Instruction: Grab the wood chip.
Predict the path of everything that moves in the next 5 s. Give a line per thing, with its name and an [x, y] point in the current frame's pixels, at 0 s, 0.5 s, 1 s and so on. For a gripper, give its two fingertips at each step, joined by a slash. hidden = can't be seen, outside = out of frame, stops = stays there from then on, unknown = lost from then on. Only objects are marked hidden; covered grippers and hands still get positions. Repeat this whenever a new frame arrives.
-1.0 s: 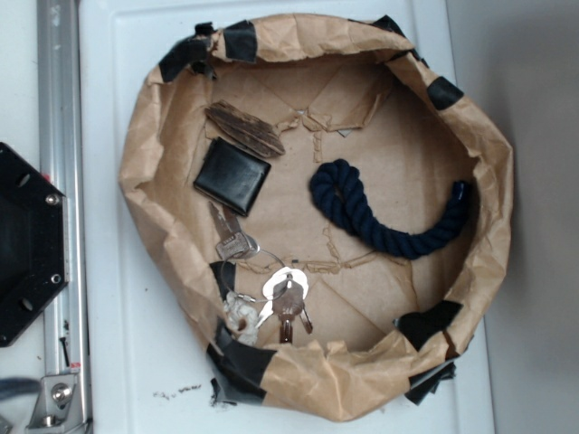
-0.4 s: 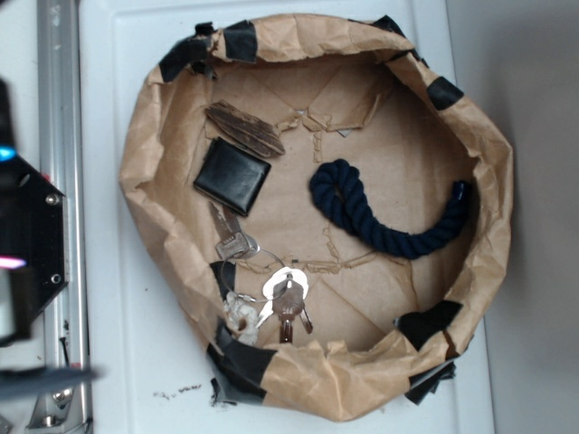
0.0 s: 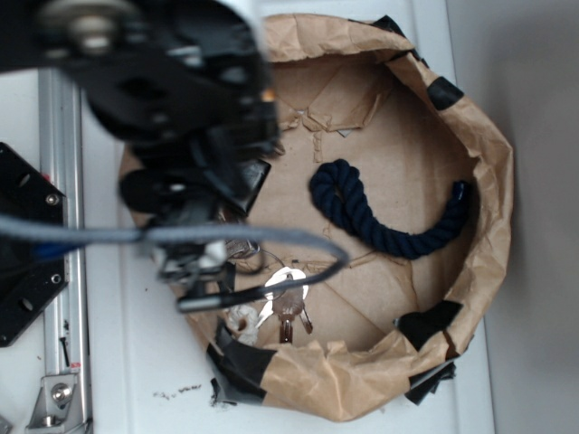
black leather wallet: [232, 176] [232, 176] [232, 176] [232, 176] [232, 176] [232, 176] [232, 176] [231, 176] [226, 173] [223, 171] [220, 169]
robot's right gripper: [195, 126]/[205, 234] [268, 139]/[286, 221] [287, 122]/[274, 199] [296, 134]/[261, 204] [280, 106]/[245, 174] [265, 92]/[237, 150] [262, 101]/[241, 147] [260, 123]/[249, 155] [278, 79]/[289, 155] [266, 93]/[281, 165] [262, 86]/[274, 158]

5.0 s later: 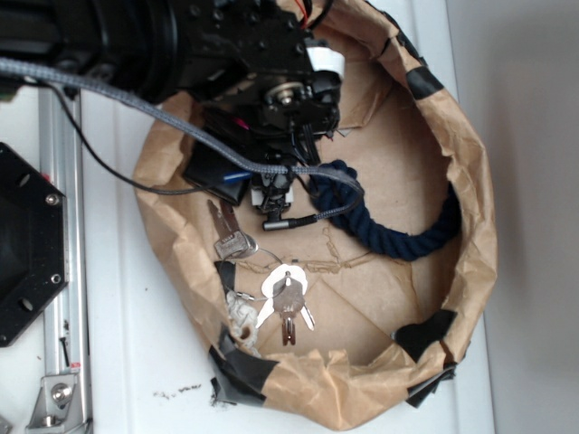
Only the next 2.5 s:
brown wood chip: [237, 125] hidden hidden hidden [256, 140] [310, 172]
black leather wallet: [220, 169] [212, 155] [204, 150] [205, 151] [234, 167] [236, 171]
robot's right gripper: [262, 86]/[274, 158] [235, 59]/[246, 131] [237, 70]/[243, 115] [240, 72]/[245, 113] [283, 89]/[288, 134] [341, 124]/[349, 173]

